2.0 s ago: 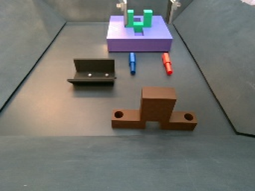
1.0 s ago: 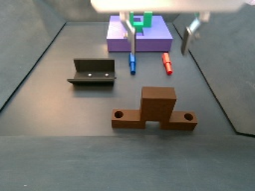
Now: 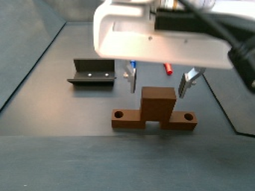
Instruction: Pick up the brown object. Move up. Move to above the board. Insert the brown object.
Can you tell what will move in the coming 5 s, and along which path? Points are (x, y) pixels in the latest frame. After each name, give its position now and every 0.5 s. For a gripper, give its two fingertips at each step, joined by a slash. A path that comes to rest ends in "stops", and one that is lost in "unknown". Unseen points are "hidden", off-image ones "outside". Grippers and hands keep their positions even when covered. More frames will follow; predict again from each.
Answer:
brown T-shaped block with two holes: (155, 111) (155, 111) (155, 110) (158, 109) (161, 108) (168, 85) (177, 46) (170, 6) (153, 1) hidden hidden
gripper: (133, 89)/(177, 94) (134, 99)/(175, 104) (146, 100)/(164, 102) (150, 98)/(169, 100) (153, 99)/(173, 102) (152, 87)/(173, 90) (165, 26)/(194, 30) outside outside outside outside

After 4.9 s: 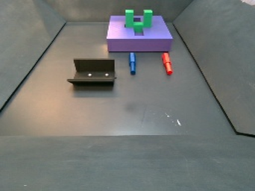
brown T-shaped block with two holes: hidden hidden hidden hidden hidden (142, 0) (141, 1) (140, 2) (141, 7) (141, 11) (138, 15)
gripper: outside outside outside outside outside outside outside outside outside outside outside/(134, 3)

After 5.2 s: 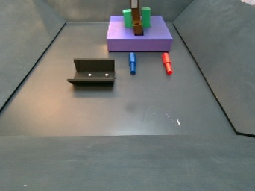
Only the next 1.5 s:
gripper: (132, 2)/(133, 5) (134, 3)/(135, 7) (134, 5)/(135, 8) (135, 9)/(135, 12)

